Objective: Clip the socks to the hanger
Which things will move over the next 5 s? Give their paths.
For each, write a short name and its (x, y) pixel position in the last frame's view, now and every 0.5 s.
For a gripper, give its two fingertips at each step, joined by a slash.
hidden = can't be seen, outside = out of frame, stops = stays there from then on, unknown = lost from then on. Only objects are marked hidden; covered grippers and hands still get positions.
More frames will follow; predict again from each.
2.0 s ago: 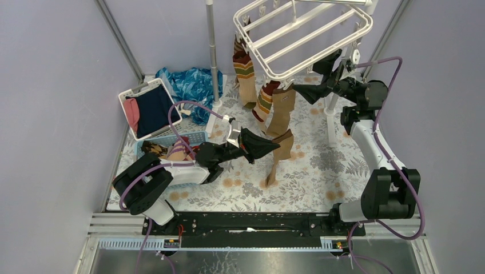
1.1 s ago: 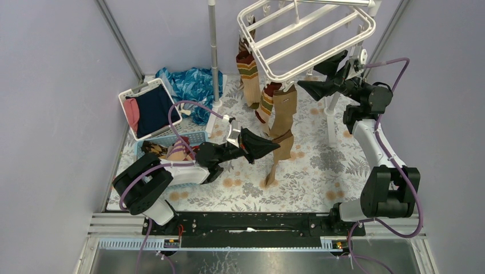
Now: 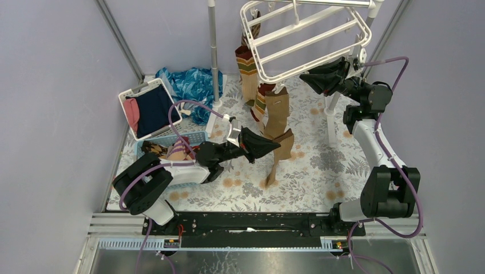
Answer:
plain brown sock: (281, 153) (287, 134) (291, 122) (290, 119) (294, 118) (297, 117) (298, 119) (298, 130) (297, 130) (296, 120) (297, 121)
beige and red sock: (179, 154) (183, 158) (187, 161) stops
robot's left gripper: (281, 144)/(281, 144) (292, 119)/(292, 119) (298, 111)/(298, 111) (295, 109)/(295, 109) (298, 107)/(298, 107) (300, 102)/(300, 102) (300, 105)/(300, 105) (296, 119)/(296, 119) (297, 117)/(297, 117) (296, 108)/(296, 108) (295, 108)/(295, 108)

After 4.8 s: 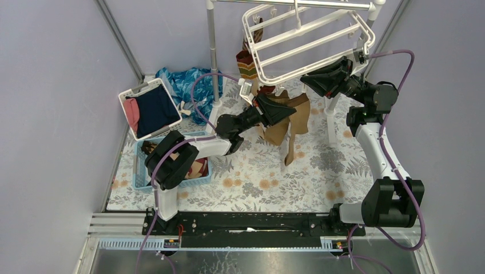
robot's left gripper: (295, 107)/(295, 107) (296, 110)/(296, 110) (298, 105)/(298, 105) (298, 105)/(298, 105) (299, 105)/(299, 105) (299, 104)/(299, 104) (299, 105)/(299, 105) (300, 103)/(300, 103) (299, 99)/(299, 99) (299, 97)/(299, 97) (298, 95)/(298, 95)

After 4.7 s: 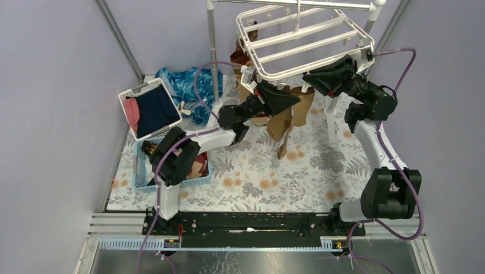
plain brown sock: (298, 115) (297, 113) (297, 113) (296, 114) (296, 115) (292, 114) (291, 114) (293, 114) (292, 113) (288, 112) (283, 108)
plain brown sock: (280, 114) (279, 112) (278, 112) (279, 113) (279, 115) (274, 115) (273, 115) (273, 115) (271, 115) (269, 115) (264, 112)
striped tan sock: (242, 77) (242, 77) (241, 76) (242, 75) (246, 74) (248, 73) (248, 73) (248, 71) (248, 69) stops
brown argyle sock: (248, 42) (247, 41) (246, 41) (245, 40) (249, 38) (253, 34) (253, 34) (257, 33) (259, 33) stops
robot's left gripper: (299, 96)/(299, 96) (298, 94)/(298, 94) (298, 90)/(298, 90) (298, 90)/(298, 90) (297, 96)/(297, 96) (292, 94)/(291, 99) (291, 92)/(291, 97) (287, 87)/(288, 94) (286, 88)/(289, 94) (281, 89)/(285, 97) (259, 110)/(263, 117)
robot's right gripper: (302, 77)/(302, 73) (302, 77)/(302, 73) (302, 75)/(302, 72) (299, 86)/(299, 75) (298, 94)/(300, 76) (296, 100)/(300, 83) (296, 104)/(299, 91) (298, 98)/(299, 93) (299, 92)/(300, 88) (298, 96)/(300, 89) (286, 108)/(290, 94)

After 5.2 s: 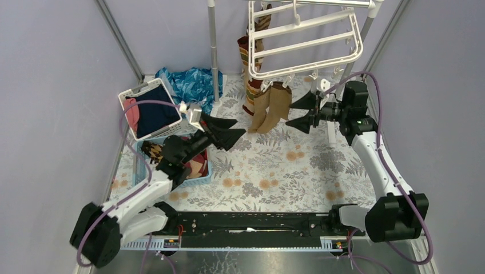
plain brown sock: (279, 105) (290, 108) (288, 108) (285, 107) (281, 107) (283, 107) (284, 107) (285, 107) (289, 108) stops
plain brown sock: (260, 110) (267, 114) (267, 113) (266, 113) (260, 111) (263, 112) (264, 112) (264, 112) (268, 114) (268, 114) (272, 114)
striped tan sock: (252, 96) (252, 101) (252, 100) (252, 100) (252, 98) (252, 100) (252, 101) (252, 101) (255, 102) stops
beige and red sock: (187, 161) (187, 161) (187, 161) (187, 161) (187, 161) (187, 161) (187, 161) (187, 161) (188, 161) (183, 150) (176, 140)
robot's left gripper: (239, 121)/(247, 131) (211, 137)/(226, 143) (196, 144)/(214, 145) (187, 153)/(206, 149) (186, 155)/(205, 150) (186, 156)/(199, 151) (178, 158)/(191, 151) (173, 146)/(182, 139) (178, 139)/(178, 139) (170, 123)/(170, 123) (167, 115)/(167, 115)
robot's right gripper: (285, 123)/(288, 106) (300, 155)/(307, 135) (306, 159)/(315, 140) (307, 157)/(318, 139) (307, 157)/(318, 140) (307, 157)/(318, 140) (307, 159)/(317, 142) (307, 159)/(317, 142) (307, 159)/(317, 143) (306, 160)/(315, 144) (305, 162)/(314, 145)

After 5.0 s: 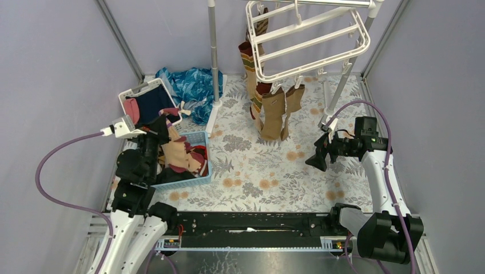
beige and red sock: (175, 139) (185, 134) (202, 132) (251, 163) (263, 168) (271, 171) (274, 169) (276, 167) (276, 167) (272, 167) (253, 164)
robot's left gripper: (167, 115)/(167, 115) (175, 113)/(175, 113) (204, 114)/(204, 114) (250, 148)/(250, 148) (269, 153)/(269, 153) (273, 155)/(273, 155) (276, 156)/(276, 156) (277, 156)/(277, 156) (277, 156)/(277, 156) (272, 156)/(272, 156) (249, 152)/(249, 152)
robot's right gripper: (305, 162)/(314, 145) (305, 163)/(312, 145) (303, 168)/(308, 148) (300, 171)/(300, 146) (292, 169)/(289, 142) (290, 168)/(286, 144) (288, 164)/(286, 144) (287, 159)/(286, 149) (287, 156)/(287, 152) (290, 169)/(287, 146) (299, 163)/(300, 141)

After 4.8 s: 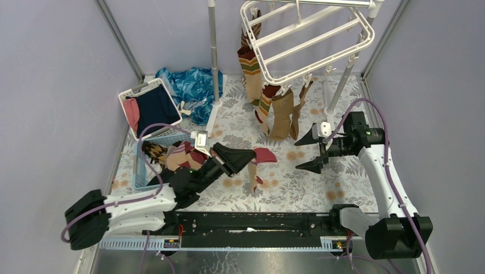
beige and red sock: (260, 166) (238, 159) (233, 157) (216, 145) (198, 152) (193, 157) (190, 160) (189, 162) stops
robot's left gripper: (259, 154)/(259, 154) (234, 148)/(234, 148) (230, 147)/(230, 147) (214, 132)/(214, 132) (180, 124)/(180, 124) (164, 125)/(164, 125) (156, 143)/(175, 129) (182, 139)/(202, 137) (206, 140)/(222, 145) (207, 124)/(224, 130) (204, 116)/(220, 125)
robot's right gripper: (295, 167)/(294, 145) (304, 149)/(308, 130) (300, 126)/(309, 113) (297, 126)/(306, 110) (301, 141)/(311, 124) (302, 144)/(312, 126) (305, 143)/(315, 126) (302, 142)/(312, 125) (303, 139)/(314, 124) (321, 117)/(342, 106) (324, 104)/(346, 94)

